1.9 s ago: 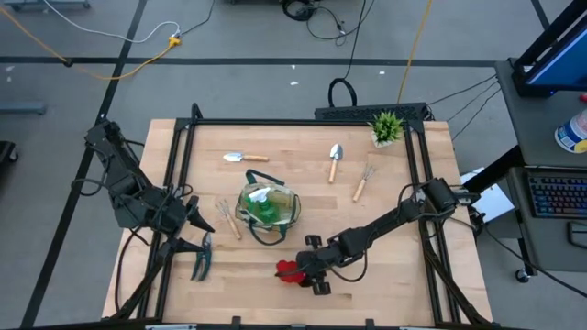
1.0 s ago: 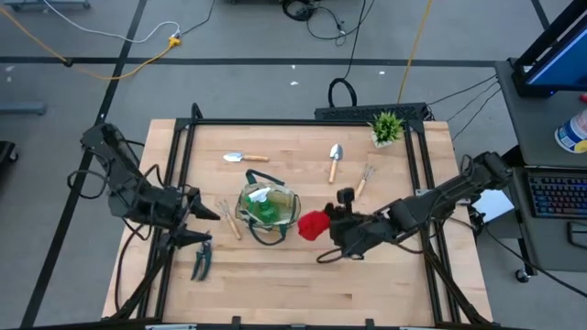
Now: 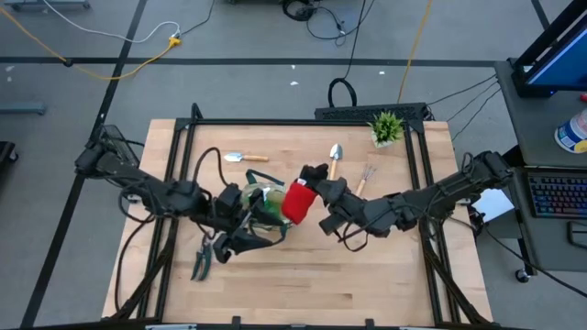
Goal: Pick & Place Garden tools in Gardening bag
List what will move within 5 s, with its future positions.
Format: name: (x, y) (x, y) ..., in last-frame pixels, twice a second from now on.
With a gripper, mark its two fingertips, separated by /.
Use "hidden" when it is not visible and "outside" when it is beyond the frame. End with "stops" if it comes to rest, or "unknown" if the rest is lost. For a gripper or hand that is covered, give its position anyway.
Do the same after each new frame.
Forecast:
red and black gardening gloves: (303, 193) (305, 193) (308, 193) (307, 193) (304, 196) (304, 197) (301, 189) (297, 181) (294, 181) (291, 187) (288, 193)
robot's left gripper: (284, 224)/(273, 244) (288, 193)/(288, 208) (294, 189)/(295, 199) (301, 193)/(301, 201) (307, 193)/(308, 199) (310, 195)/(310, 198) (310, 200)/(309, 201) (308, 191)/(308, 193) (290, 154)/(291, 156) (284, 186)/(286, 191) (286, 194)/(289, 198)
robot's right gripper: (307, 179)/(307, 178) (312, 181)/(312, 181) (313, 180)/(313, 180) (311, 179)/(311, 179) (307, 181)/(306, 181) (305, 183)/(305, 183) (305, 183)/(305, 183) (309, 187)/(308, 183) (313, 182)/(314, 176) (325, 171)/(329, 165) (325, 171)/(329, 165)

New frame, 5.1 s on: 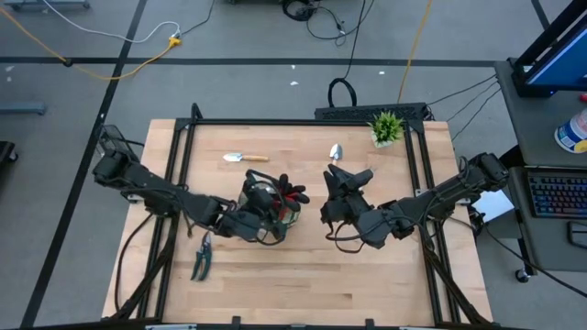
red and black gardening gloves: (287, 194) (286, 194) (286, 194) (286, 194) (283, 195) (284, 198) (284, 205) stops
robot's left gripper: (287, 194)/(290, 198) (284, 193)/(287, 196) (283, 192)/(287, 197) (283, 191)/(289, 198) (280, 185)/(292, 199) (281, 187)/(292, 202) (280, 192)/(289, 208) (283, 199)/(289, 216) (280, 196)/(285, 214) (275, 200)/(278, 219) (273, 197)/(276, 216)

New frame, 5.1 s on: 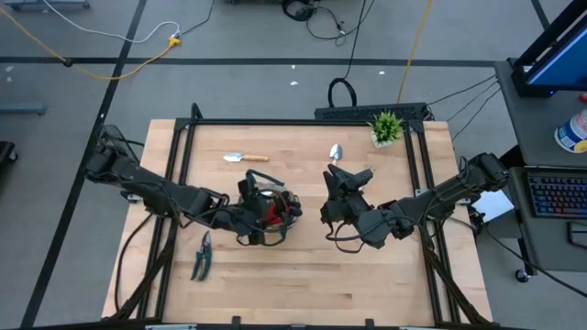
red and black gardening gloves: (282, 208) (282, 207) (285, 208) (288, 206) (289, 202) (282, 216) (278, 222) (279, 214) stops
robot's left gripper: (273, 198)/(277, 216) (279, 197)/(284, 215) (282, 200)/(288, 217) (287, 205)/(288, 207) (289, 198)/(289, 198) (281, 213)/(282, 215) (277, 219)/(279, 228) (267, 201)/(271, 220) (255, 189)/(262, 204) (236, 209)/(242, 219) (216, 221)/(221, 226)
robot's right gripper: (325, 171)/(329, 165) (325, 171)/(329, 165) (325, 171)/(329, 165) (325, 171)/(329, 165) (325, 171)/(329, 165) (325, 171)/(329, 165) (325, 171)/(329, 165) (325, 171)/(329, 165) (325, 171)/(329, 165) (325, 171)/(329, 165) (342, 153)/(350, 146)

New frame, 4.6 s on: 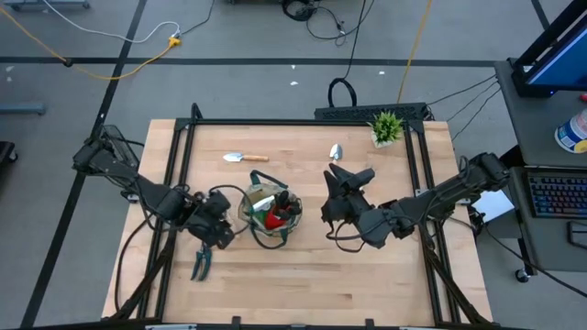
teal-handled pruning shears: (203, 257) (203, 257) (203, 257) (203, 257) (203, 257) (203, 257) (203, 257) (203, 257) (207, 259) (214, 261) (229, 253)
robot's left gripper: (224, 217)/(230, 224) (216, 221)/(221, 226) (215, 223)/(220, 228) (199, 242)/(206, 245) (184, 254)/(200, 260) (181, 258)/(198, 263) (186, 263)/(200, 267) (193, 262)/(198, 264) (196, 264)/(199, 265) (206, 266)/(208, 268) (223, 260)/(225, 262)
robot's right gripper: (325, 170)/(330, 163) (343, 161)/(349, 152) (352, 181)/(356, 174) (357, 191)/(361, 184) (357, 190)/(361, 183) (357, 190)/(361, 184) (356, 193)/(360, 186) (356, 193)/(360, 186) (355, 193)/(359, 186) (345, 194)/(347, 186) (342, 181)/(343, 172)

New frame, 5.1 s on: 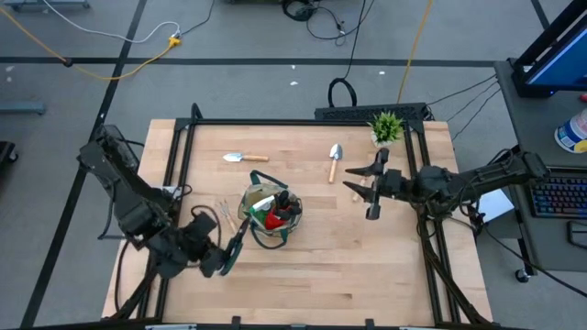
teal-handled pruning shears: (234, 248) (265, 214) (286, 185) (291, 192) (295, 200) (297, 208) (299, 216) (300, 215) (300, 213) (303, 206) (305, 199)
robot's left gripper: (229, 253)/(231, 255) (264, 223)/(265, 224) (288, 195)/(288, 196) (295, 200)/(296, 200) (290, 207)/(291, 205) (295, 216)/(297, 214) (301, 219)/(304, 217) (301, 219)/(303, 217) (301, 217)/(304, 215) (302, 212)/(305, 210) (301, 200)/(307, 197)
robot's right gripper: (343, 181)/(345, 171) (352, 189)/(354, 178) (340, 203)/(344, 191) (312, 196)/(317, 184) (308, 205)/(313, 190) (303, 213)/(306, 197) (301, 215)/(303, 199) (302, 208)/(305, 192) (299, 204)/(301, 194) (300, 199)/(301, 195) (306, 188)/(307, 185)

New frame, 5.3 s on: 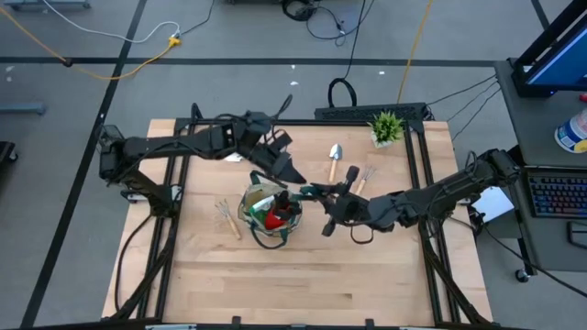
teal-handled pruning shears: (306, 194) (303, 208) (301, 218) (315, 220) (338, 215) (311, 203) (271, 193) (254, 181) (248, 177) (246, 181) (247, 187)
robot's left gripper: (301, 183)/(305, 182) (294, 159)/(297, 163) (263, 145)/(267, 155) (248, 166)/(250, 177) (249, 177)/(250, 188) (250, 177)/(250, 188) (250, 178)/(250, 189) (235, 179)/(235, 192) (228, 178)/(229, 189) (225, 178)/(226, 190) (217, 181)/(217, 192)
robot's right gripper: (309, 187)/(310, 184) (307, 200)/(309, 197) (299, 212)/(299, 208) (309, 214)/(306, 211) (344, 212)/(340, 209) (305, 189)/(303, 186) (266, 179)/(265, 175) (251, 164)/(251, 161) (244, 162)/(245, 159) (241, 169)/(242, 167) (242, 173)/(243, 171)

